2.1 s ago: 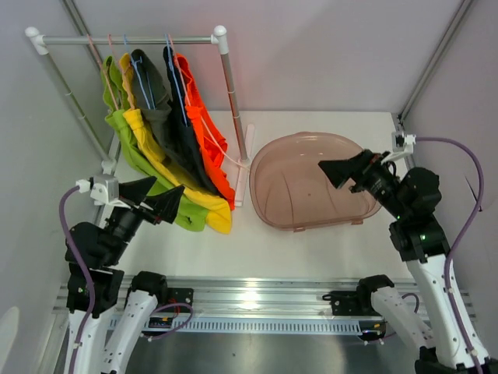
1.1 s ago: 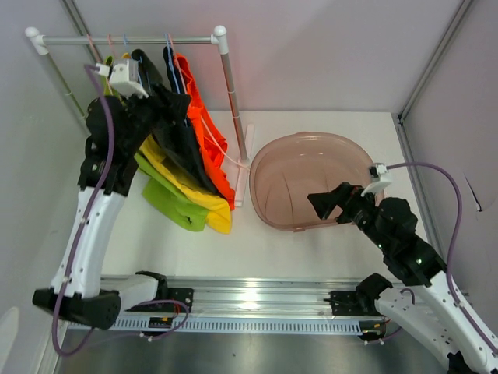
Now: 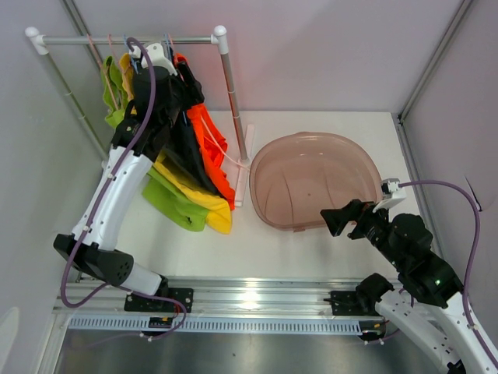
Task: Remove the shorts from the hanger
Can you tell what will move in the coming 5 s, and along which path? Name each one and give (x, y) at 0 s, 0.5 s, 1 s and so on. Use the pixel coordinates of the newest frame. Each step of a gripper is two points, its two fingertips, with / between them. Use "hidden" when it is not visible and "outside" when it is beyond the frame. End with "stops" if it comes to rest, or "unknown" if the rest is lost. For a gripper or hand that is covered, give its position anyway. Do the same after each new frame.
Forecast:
orange shorts: (207, 132) (207, 133) (210, 136) (219, 139) (212, 130) (208, 127) (211, 136) (210, 142) (209, 145) (212, 164) (217, 180)
yellow shorts: (171, 160) (171, 160) (171, 160) (171, 160) (171, 160) (171, 160) (170, 160) (165, 162) (163, 163) stops
pink wire hanger: (182, 84) (182, 84) hidden (197, 83) (196, 75) (190, 73) (195, 84) (195, 93) (195, 95) (195, 107) (191, 109)
robot's left gripper: (180, 91)/(200, 85) (183, 94)/(203, 88) (188, 79)/(206, 73) (190, 73)/(195, 71) (190, 75)/(190, 75) (187, 67)/(187, 67) (199, 87)/(199, 87) (198, 94)/(198, 94) (195, 93)/(195, 93) (200, 106)/(200, 106) (192, 93)/(192, 93)
robot's right gripper: (322, 210)/(346, 208) (323, 210)/(347, 208) (323, 210)/(347, 208) (323, 210)/(347, 208) (323, 210)/(347, 208) (320, 194)/(345, 192) (240, 164)/(268, 153) (195, 193)/(222, 177) (206, 177)/(207, 176) (213, 204)/(214, 203) (219, 227)/(220, 227)

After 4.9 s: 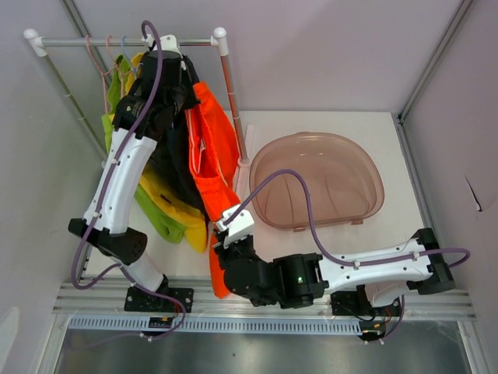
orange shorts: (215, 181) (221, 178) (231, 179) (274, 128) (325, 151) (314, 183) stops
dark navy shorts: (185, 135) (191, 138) (194, 136) stops
pink wire hanger: (191, 105) (188, 118) (178, 169) (169, 177) (170, 178) (173, 136) (194, 91) (205, 94) (210, 94) (213, 91) (213, 91)
robot's left gripper: (190, 93)/(190, 93) (189, 92)/(189, 92) (178, 149)/(178, 149) (163, 158)/(163, 158) (164, 158)/(164, 158) (167, 116)/(167, 116) (196, 71)/(196, 71) (215, 64)/(215, 64) (208, 81)/(225, 80) (172, 68)/(204, 66) (163, 98)/(191, 96)
robot's right gripper: (216, 229)/(216, 229) (233, 195)/(234, 195) (232, 141)/(233, 141) (315, 20)/(316, 20) (341, 55)/(342, 55) (320, 153)/(349, 159) (327, 181)/(354, 187) (325, 188)/(352, 193) (326, 189)/(353, 195) (328, 193)/(355, 198) (331, 196)/(358, 202)

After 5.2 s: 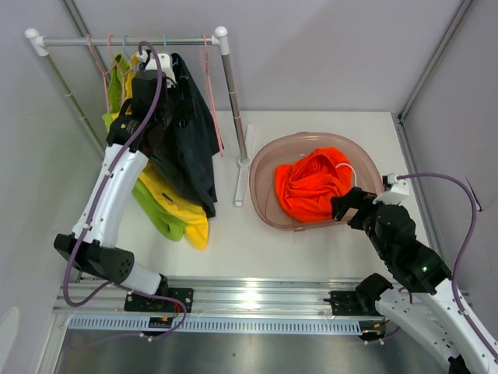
dark navy shorts: (196, 136) (196, 135) (191, 129) (189, 135) (190, 140) (191, 144) (201, 166) (206, 185) (223, 186) (274, 166) (310, 159)
blue wire hanger: (174, 84) (174, 83) (163, 63) (157, 70) (155, 81) (153, 87) (161, 104) (159, 131) (150, 156) (153, 159) (154, 150)
robot's left gripper: (165, 106)/(190, 104) (181, 102)/(181, 102) (168, 81)/(168, 81) (165, 100)/(165, 100) (166, 103)/(166, 103) (163, 106)/(163, 106) (162, 109)/(162, 109) (159, 130)/(159, 130) (140, 153)/(140, 153) (149, 160)/(149, 160) (151, 155)/(151, 155)
robot's right gripper: (333, 198)/(360, 203) (333, 199)/(360, 204) (302, 188)/(327, 183) (180, 203)/(207, 181) (154, 201)/(180, 182) (173, 196)/(177, 194) (190, 261)/(190, 261) (195, 217)/(195, 217) (206, 194)/(206, 194) (323, 54)/(323, 54) (322, 101)/(322, 101)

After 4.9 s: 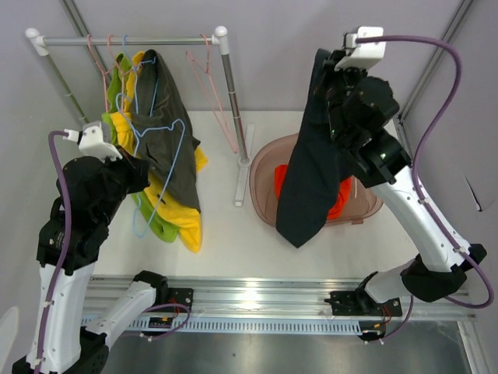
dark navy shorts: (315, 152) (297, 177) stops
olive shorts: (167, 131) (167, 131) (167, 131) (167, 131) (167, 131) (167, 131) (167, 131) (167, 131) (162, 127) (155, 122) (158, 136)
blue wire hanger: (152, 160) (160, 128) (177, 76) (182, 93) (188, 92) (183, 94) (183, 94) (181, 94) (187, 93) (192, 92) (185, 96)
blue wire hanger: (141, 80) (141, 80) hidden (141, 80) (141, 80) (141, 80) (141, 80) (141, 80) (136, 77) (131, 72) (130, 87)
robot's left gripper: (148, 160)/(148, 160) (156, 128)/(156, 128) (172, 76)/(172, 76) (184, 87)/(185, 87) (153, 85)/(184, 81) (113, 97)/(142, 89) (128, 104)/(150, 98) (136, 91)/(145, 88) (142, 90)/(142, 90) (137, 81)/(137, 81) (137, 97)/(137, 97)
robot's right gripper: (329, 55)/(329, 55) (308, 173)/(337, 177) (303, 198)/(330, 202) (303, 204)/(330, 207) (302, 210)/(329, 212) (304, 213)/(332, 215) (309, 214)/(338, 216) (308, 215)/(337, 216) (307, 214)/(336, 215) (220, 185)/(248, 165) (130, 201)/(159, 176)

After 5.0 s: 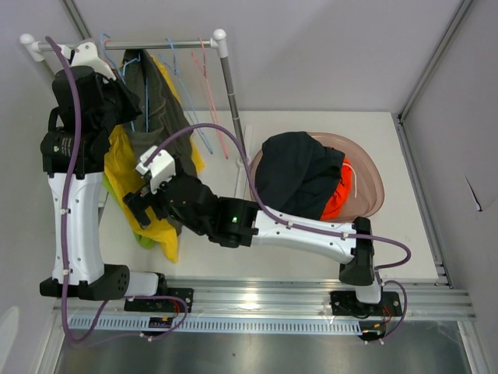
olive shorts: (158, 136) (158, 142) (166, 166) (170, 172) (178, 181) (191, 203) (242, 174) (315, 130) (321, 172) (322, 175) (322, 177)
blue wire hanger: (130, 87) (129, 97) (135, 126) (133, 137) (136, 164) (140, 170) (140, 180) (140, 172) (138, 137) (153, 100) (182, 87)
robot's left gripper: (137, 97)/(137, 97) (134, 106)/(134, 106) (134, 110)/(134, 110) (135, 124)/(135, 124) (136, 154)/(136, 154) (141, 163)/(141, 163) (143, 176)/(143, 176) (141, 172)/(141, 172) (137, 132)/(137, 132) (154, 84)/(154, 84) (177, 81)/(177, 81)
robot's right gripper: (130, 201)/(158, 176) (158, 203)/(158, 203) (176, 241)/(177, 241) (170, 224)/(170, 224) (186, 158)/(186, 158) (195, 180)/(195, 179) (259, 87)/(259, 87) (347, 62)/(347, 62) (325, 164)/(330, 165) (294, 206)/(319, 209) (291, 208)/(316, 210)

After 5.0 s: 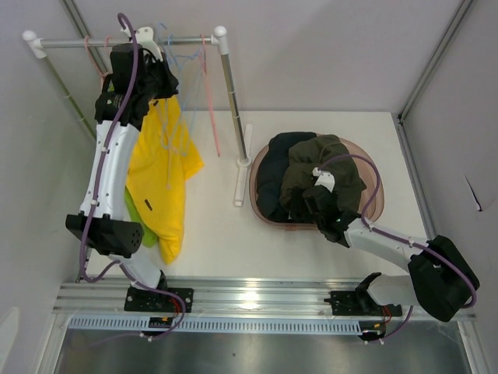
yellow shorts: (157, 156) (157, 156) (156, 156) (156, 156) (156, 156) (157, 155) (156, 153) (152, 149) (153, 152) (156, 158) (158, 167)
lime green shorts: (126, 157) (126, 157) (126, 157) (126, 157) (126, 157) (132, 160) stops
blue wire hanger: (177, 96) (170, 97) (168, 97) (179, 96) (165, 98) (163, 98) (164, 97) (170, 97) (175, 95) stops
blue wire hanger: (182, 87) (196, 95) (184, 96) (193, 97) (186, 97) (184, 97) (184, 97) (185, 97) (192, 96) stops
pink wire hanger: (126, 79) (124, 81) hidden (124, 81) (124, 81) hidden hidden (105, 78) (109, 85) (112, 99) (114, 118)
robot's left gripper: (177, 81)/(177, 81) (158, 97)/(184, 94) (120, 86)/(154, 80) (103, 99)/(135, 89) (112, 101)/(134, 95) (129, 99)/(129, 99) (124, 88)/(124, 88) (119, 93)/(119, 93) (122, 99)/(122, 99) (120, 104)/(120, 104) (119, 116)/(119, 116)
robot's right gripper: (291, 208)/(316, 210) (289, 212)/(314, 213) (290, 218)/(316, 219) (292, 227)/(319, 225) (296, 230)/(324, 227) (296, 223)/(324, 221) (293, 221)/(322, 217) (225, 196)/(256, 180) (121, 198)/(152, 176) (145, 194)/(145, 194) (173, 252)/(173, 252)

